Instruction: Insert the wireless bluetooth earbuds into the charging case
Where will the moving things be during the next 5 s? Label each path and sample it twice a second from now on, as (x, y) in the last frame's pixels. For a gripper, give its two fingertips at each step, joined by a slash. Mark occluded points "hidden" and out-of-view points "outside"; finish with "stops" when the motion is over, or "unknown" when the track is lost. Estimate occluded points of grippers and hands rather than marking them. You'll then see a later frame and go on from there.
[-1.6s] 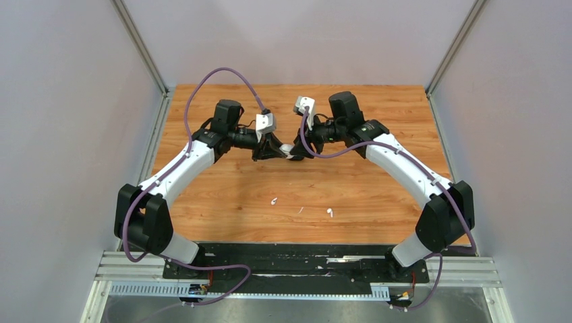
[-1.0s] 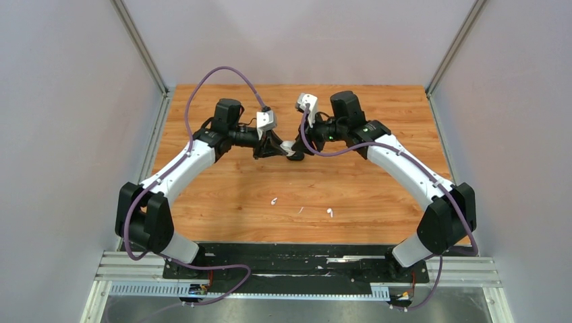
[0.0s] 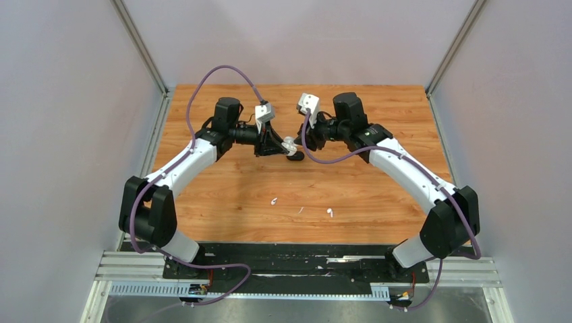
white charging case: (290, 145) (290, 145) (290, 146) (291, 148) (290, 147) (287, 149) (285, 151) (284, 152) stops
robot's left gripper: (288, 149)/(289, 151) (289, 149)/(289, 152) (290, 148)/(290, 151) (290, 150)/(290, 154) (283, 131)/(287, 140) (285, 137)/(288, 143) (288, 138)/(290, 142) (287, 142)/(288, 147) (286, 145)/(287, 149) (286, 144)/(287, 150) (285, 142)/(285, 145)
robot's right gripper: (296, 140)/(299, 133) (295, 143)/(298, 134) (294, 144)/(296, 135) (294, 143)/(295, 142) (294, 143)/(294, 141) (289, 141)/(289, 139) (288, 145)/(288, 143) stops

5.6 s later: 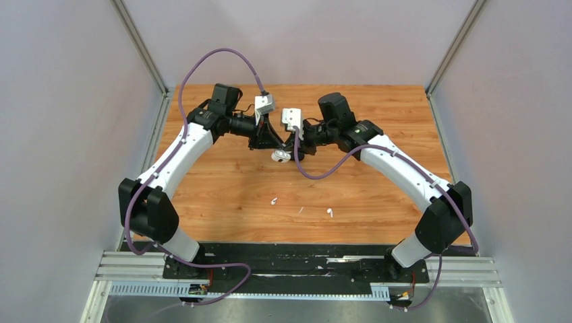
white charging case: (281, 155) (280, 155) (274, 145) (275, 141) (272, 142) (271, 144) (270, 144) (269, 144) (269, 145) (270, 145) (280, 146)
robot's left gripper: (283, 145)/(283, 146) (283, 145)/(283, 145) (274, 135)/(274, 135) (272, 129)/(272, 129) (270, 134)/(270, 134) (268, 134)/(268, 134) (267, 134)/(267, 134) (267, 135)/(267, 135) (267, 135)/(267, 135) (267, 135)/(267, 135) (279, 137)/(279, 137)
robot's right gripper: (285, 148)/(285, 146) (284, 148)/(286, 136) (307, 128)/(312, 114) (330, 193)/(333, 185) (332, 203)/(333, 197) (327, 209)/(327, 203) (328, 211)/(327, 205) (330, 214)/(329, 209) (329, 214)/(329, 210) (329, 209)/(329, 206) (312, 137)/(313, 134)

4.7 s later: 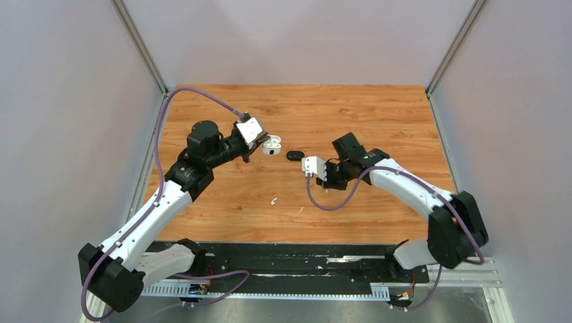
white charging case: (272, 145) (284, 146) (291, 147) stops
robot's left gripper: (269, 135)/(269, 135) (285, 136)/(285, 136) (289, 138)/(289, 138) stops
robot's right gripper: (324, 188)/(324, 184) (302, 139)/(303, 136) (299, 140)/(300, 136) (298, 142)/(299, 139) (297, 144)/(298, 141) (296, 147)/(297, 144) (297, 149)/(297, 145) (298, 148)/(299, 144) (297, 149)/(297, 145) stops

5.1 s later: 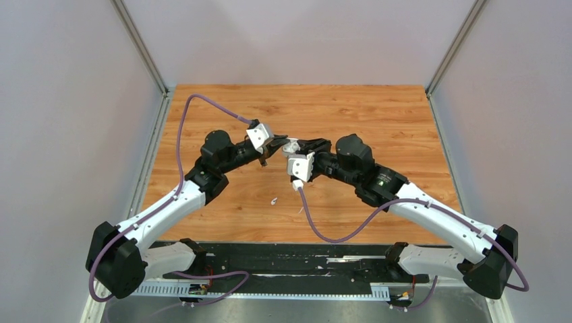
white charging case: (291, 148) (291, 149) (291, 149) (290, 150) (294, 151) (306, 155) (316, 159) (319, 158) (322, 153) (325, 152) (326, 152)
robot's left gripper: (289, 138)/(289, 138) (290, 138)/(290, 138) (289, 140)/(289, 140) (288, 140)/(288, 140) (288, 139)/(288, 139) (270, 130)/(280, 147) (267, 178)/(272, 183) (266, 195)/(273, 197) (268, 201)/(275, 203) (273, 201)/(277, 202) (276, 200)/(276, 200)
robot's right gripper: (296, 152)/(297, 142) (305, 137)/(310, 121) (295, 142)/(298, 133) (294, 145)/(296, 137) (294, 143)/(294, 141) (310, 147)/(311, 146) (323, 159)/(324, 158) (324, 156)/(324, 154) (328, 150)/(328, 148) stops

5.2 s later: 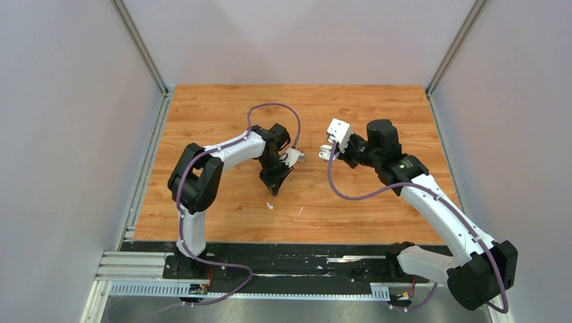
white charging case: (327, 153) (329, 156) (335, 150) (333, 154) (331, 155) (333, 152) (335, 150) (337, 148) stops
white earbud 2: (270, 206) (270, 206) (270, 206) (270, 206) (270, 206) (270, 206) hidden (273, 185) stops
robot's left gripper: (276, 195)/(276, 195) (273, 180)/(275, 185) (268, 196)/(271, 200) (267, 195)/(273, 197) (267, 206)/(274, 207) (274, 204)/(275, 204) (265, 193)/(266, 193) (265, 179)/(268, 186) (263, 166)/(271, 169) (273, 169)/(276, 177) (272, 182)/(270, 191)
robot's right gripper: (332, 150)/(333, 149) (334, 154)/(335, 152) (340, 148)/(341, 147) (338, 152)/(339, 151) (336, 151)/(336, 150) (337, 150)/(338, 149) (340, 147)/(341, 146) (342, 146)/(343, 145) stops

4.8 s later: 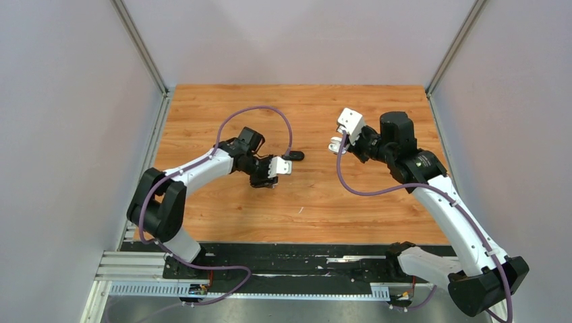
white charging case: (338, 145) (338, 146) (338, 147) (338, 147) (337, 148) (337, 149) (337, 149) (338, 150) (338, 151) (337, 153) (328, 160)
white earbud 2: (273, 185) hidden hidden hidden hidden hidden (274, 178) (274, 178) (274, 178) (274, 178) (271, 169)
robot's left gripper: (273, 177)/(272, 187) (271, 183)/(268, 191) (273, 182)/(270, 191) (273, 183)/(271, 190) (275, 181)/(274, 190) (271, 174)/(271, 183) (267, 171)/(271, 179) (270, 175)/(274, 181) (273, 176)/(276, 179) (271, 181)/(271, 181) (266, 175)/(266, 175)
robot's right gripper: (343, 143)/(344, 141) (343, 144)/(344, 142) (343, 144)/(344, 143) (343, 145)/(344, 143) (343, 146)/(344, 144) (343, 146)/(344, 145) (343, 147)/(343, 146) (343, 147)/(344, 146) (343, 148)/(344, 147) (342, 149)/(343, 148) (322, 158)/(323, 157)

